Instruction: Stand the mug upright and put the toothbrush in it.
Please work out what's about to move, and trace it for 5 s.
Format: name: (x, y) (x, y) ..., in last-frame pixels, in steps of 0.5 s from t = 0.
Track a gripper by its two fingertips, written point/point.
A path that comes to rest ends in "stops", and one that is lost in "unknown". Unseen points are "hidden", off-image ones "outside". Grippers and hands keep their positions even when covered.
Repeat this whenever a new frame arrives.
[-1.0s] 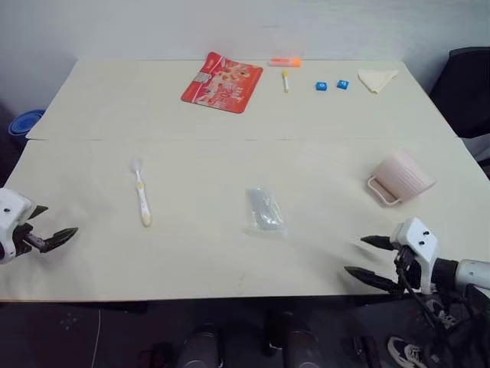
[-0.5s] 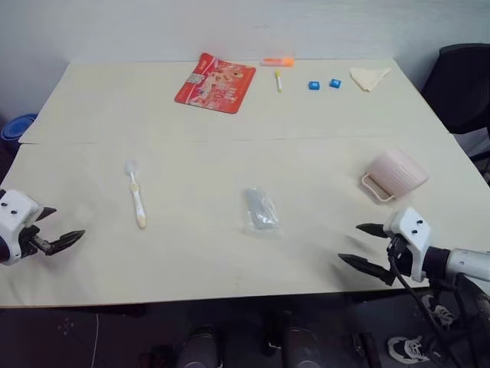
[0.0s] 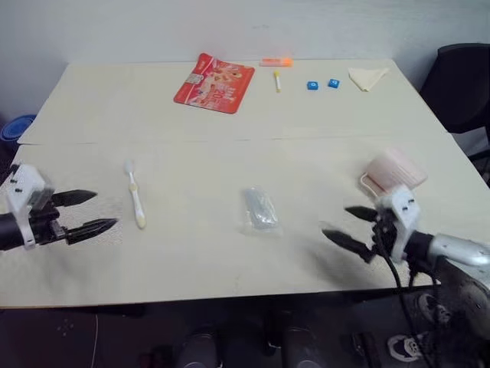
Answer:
clear plastic bag: (262, 211) (257, 210) (251, 210) (248, 209) (380, 221) (449, 242) (449, 255) (449, 257) (452, 257) (449, 255) (448, 255)
left gripper: (97, 194)/(118, 220) (126, 198)/(140, 229) (155, 201)/(162, 239) (181, 202)/(183, 244) (234, 183)/(233, 225) (271, 177)/(267, 219) (271, 175)/(266, 216) (263, 170)/(260, 212) (255, 173)/(256, 214) (250, 171)/(253, 212) (248, 169)/(252, 211)
right gripper: (344, 209)/(322, 231) (309, 209)/(294, 224) (274, 210)/(267, 218) (247, 209)/(246, 212) (375, 222)/(375, 226) (441, 243)/(443, 248) (453, 248)/(454, 254) (410, 185)/(384, 202) (375, 182)/(354, 201) (371, 173)/(348, 190) (373, 166)/(358, 178)

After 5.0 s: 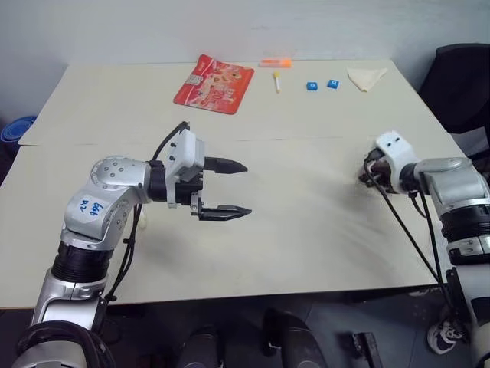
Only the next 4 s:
pink ribbed mug: (393, 170) (296, 150) (253, 176) (256, 179) (266, 181) stops
white and yellow toothbrush: (138, 198) (128, 200) (128, 200) hidden (136, 196) (141, 195) (178, 172) (235, 136) (283, 113)
left gripper: (248, 169)/(252, 211) (218, 153)/(229, 192) (193, 166)/(207, 205) (188, 181)/(203, 217) (146, 187)/(145, 193) (150, 182)/(149, 187) (182, 164)/(183, 168) (238, 131)/(241, 135) (285, 114)/(289, 117)
right gripper: (373, 166)/(358, 178) (284, 149)/(266, 159) (244, 179)/(224, 187) (254, 207)/(242, 228) (306, 153)/(299, 188) (295, 158)/(286, 197) (307, 159)/(293, 196) (328, 162)/(307, 193) (345, 164)/(318, 191)

